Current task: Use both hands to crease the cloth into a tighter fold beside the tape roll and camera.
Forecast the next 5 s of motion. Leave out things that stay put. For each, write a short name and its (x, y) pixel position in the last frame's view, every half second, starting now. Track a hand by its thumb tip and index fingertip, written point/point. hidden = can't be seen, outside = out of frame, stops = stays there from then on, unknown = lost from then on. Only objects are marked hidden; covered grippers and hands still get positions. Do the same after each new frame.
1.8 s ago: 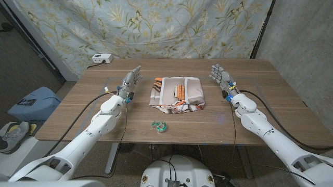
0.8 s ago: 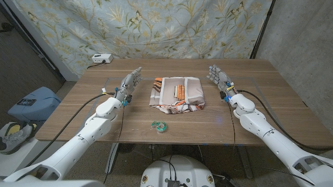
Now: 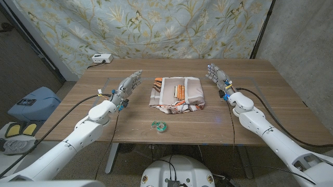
left robot hand: (133, 79)/(142, 71) (136, 81)/(146, 72) (139, 83)/(150, 75) (141, 86)/(152, 79) (144, 89)/(155, 83) (146, 93)/(157, 87) (148, 96)/(157, 91) (149, 98)/(158, 94) (149, 100)/(158, 98) (150, 101)/(158, 99) (151, 102)/(158, 100)
right robot hand: (217, 72)/(212, 64) (217, 69)/(211, 62) (216, 67)/(210, 60) (216, 66)/(208, 59) (216, 64)/(208, 57) (216, 62)/(208, 56) (215, 61)/(206, 55) (213, 60)/(204, 55) (209, 60)/(201, 56) (207, 61)/(198, 58) (205, 62)/(197, 60)

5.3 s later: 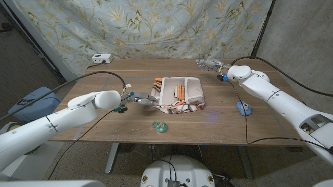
right robot hand: (204, 62)/(196, 60) (202, 63)/(194, 63) (201, 65)/(193, 66) (200, 66)/(193, 69) (201, 68)/(196, 71) (200, 70)/(195, 73) (199, 72)/(194, 75) (197, 73)/(193, 77) (196, 73)/(191, 77) (194, 74)/(190, 77) (190, 76)/(189, 78)

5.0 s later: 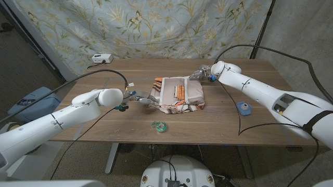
right robot hand: (190, 76)/(189, 78) (190, 79)/(189, 80) (189, 81)/(189, 82) (188, 82)/(187, 82) (187, 81)/(187, 81) (187, 79)/(186, 79) (185, 77)/(185, 77) (182, 75)/(181, 75) (179, 74)/(177, 73) (175, 72)/(173, 72) (171, 71)/(170, 70)

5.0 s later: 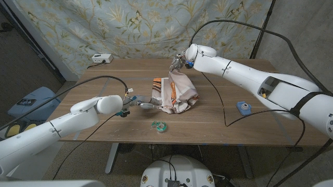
pink and orange patterned cloth: (175, 93) (173, 92) (170, 93) (168, 93) (165, 94) (163, 95) (161, 95) (160, 95) stops
left robot hand: (153, 106)/(161, 104) (153, 106)/(161, 104) (153, 107)/(161, 105) (152, 108)/(160, 105) (151, 108)/(160, 105) (151, 108)/(159, 105) (150, 108)/(159, 105) (149, 107)/(157, 105) (147, 106)/(156, 105) stops
right robot hand: (171, 71)/(170, 70) (167, 71)/(166, 70) (162, 71)/(161, 70) (158, 72)/(157, 71) (154, 73)/(153, 72) (150, 75)/(149, 73) (147, 77)/(146, 76) (145, 78)/(145, 76) (145, 77)/(144, 77) (144, 77)/(142, 78) (143, 78)/(140, 79)

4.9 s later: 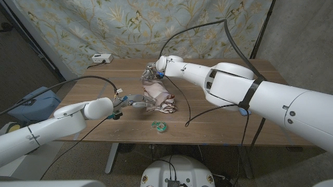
left robot hand: (146, 104)/(155, 103) (146, 104)/(155, 102) (145, 102)/(155, 100) (146, 101)/(156, 97) (147, 101)/(156, 97) (148, 102)/(157, 98) (150, 104)/(159, 100) (152, 106)/(160, 103) (152, 110)/(160, 106) (151, 111)/(159, 108) (150, 112)/(158, 109)
right robot hand: (143, 77)/(141, 79) (141, 78)/(138, 79) (139, 77)/(135, 81) (139, 76)/(135, 81) (138, 75)/(134, 80) (138, 74)/(133, 78) (139, 70)/(134, 75) (141, 67)/(137, 73) (143, 66)/(139, 73) (145, 66)/(140, 72) (147, 66)/(143, 72)

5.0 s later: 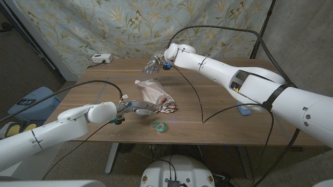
right robot hand: (147, 66)/(143, 72) (148, 68)/(144, 73) (148, 73)/(143, 77) (147, 77)/(141, 80) (146, 79)/(139, 82) (145, 81)/(139, 83) (146, 79)/(139, 82) (147, 78)/(141, 81) (150, 78)/(144, 80) (154, 80)/(147, 81) (157, 81)/(149, 82)

